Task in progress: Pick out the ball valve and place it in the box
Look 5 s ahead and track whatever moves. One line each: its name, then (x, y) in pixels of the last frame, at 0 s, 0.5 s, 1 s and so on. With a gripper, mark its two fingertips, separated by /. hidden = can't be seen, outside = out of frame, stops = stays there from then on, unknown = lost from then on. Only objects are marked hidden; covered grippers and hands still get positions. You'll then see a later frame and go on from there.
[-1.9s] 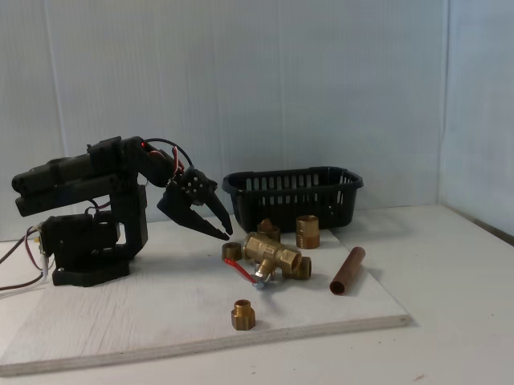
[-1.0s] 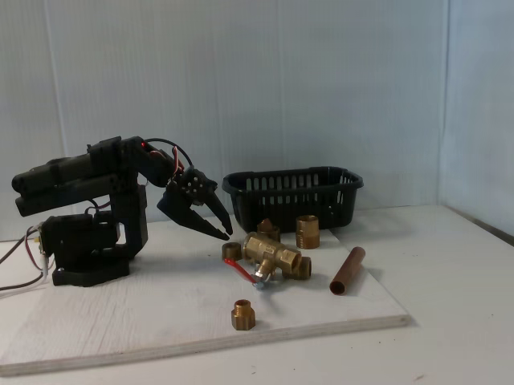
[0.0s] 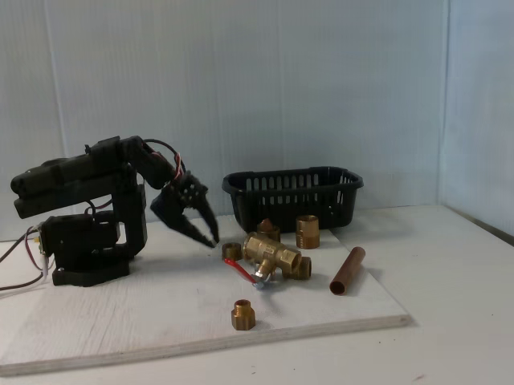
gripper: (217, 245)/(217, 245) (206, 249)/(206, 249) (252, 199)/(252, 199) (246, 126)/(246, 125) (255, 134)/(255, 134) (261, 180)/(261, 180) (261, 183)/(282, 183) (260, 184)/(291, 184) (241, 202)/(279, 213) (240, 232)/(277, 255) (245, 243)/(284, 269)

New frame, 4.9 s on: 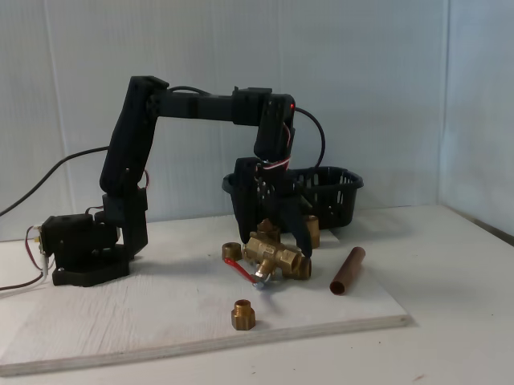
gripper: (246, 242)/(284, 267) (243, 247)/(285, 273) (244, 251)/(290, 276) (251, 250)/(297, 273) (252, 247)/(299, 270) (254, 245)/(299, 268) (255, 245)/(295, 269) (254, 256)/(294, 283) (255, 256)/(297, 282) (262, 252)/(305, 276) (261, 255)/(294, 273)

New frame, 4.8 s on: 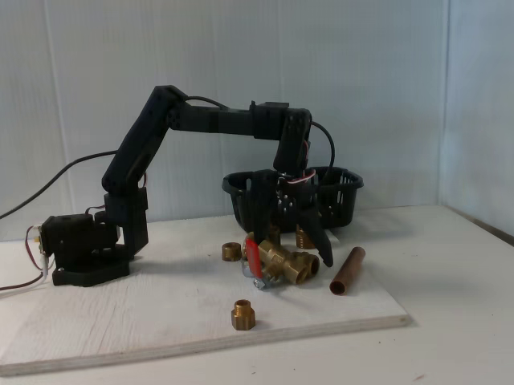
brass ball valve with red handle: (274, 262) (273, 261) (272, 261) (272, 261) (272, 261) (272, 261) (275, 252) (282, 220) (288, 183) (290, 151) (288, 133)
gripper: (262, 252)/(305, 276) (261, 254)/(291, 271) (261, 254)/(291, 271) (261, 255)/(288, 270) (260, 255)/(287, 270) (261, 255)/(287, 270) (265, 246)/(292, 258) (273, 224)/(301, 231) (280, 191)/(309, 190) (275, 152)/(304, 143) (277, 140)/(303, 128)

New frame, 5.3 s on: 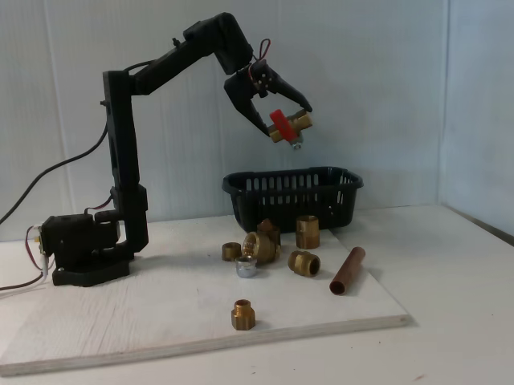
brass ball valve with red handle: (289, 128) (288, 144) (287, 159) (287, 178) (283, 184) (283, 186) (286, 191) (289, 196) (291, 201) stops
gripper: (275, 135)/(300, 123) (270, 136)/(294, 124) (272, 161)/(297, 153) (273, 183)/(299, 178) (265, 186)/(289, 181) (265, 191)/(290, 187) (267, 198)/(282, 195) (269, 196)/(284, 193) (272, 159)/(286, 154) (271, 153)/(316, 138) (276, 148)/(328, 129)

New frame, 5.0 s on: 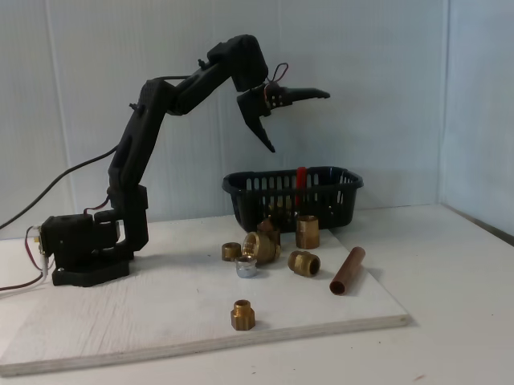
gripper: (276, 148)/(328, 129) (279, 84)/(328, 40) (218, 44)/outside (170, 87)/(196, 22) (175, 120)/(193, 52) (194, 153)/(224, 94) (230, 191)/(263, 138) (233, 223)/(271, 174) (239, 227)/(259, 201) (236, 227)/(236, 227) (220, 238)/(221, 238)

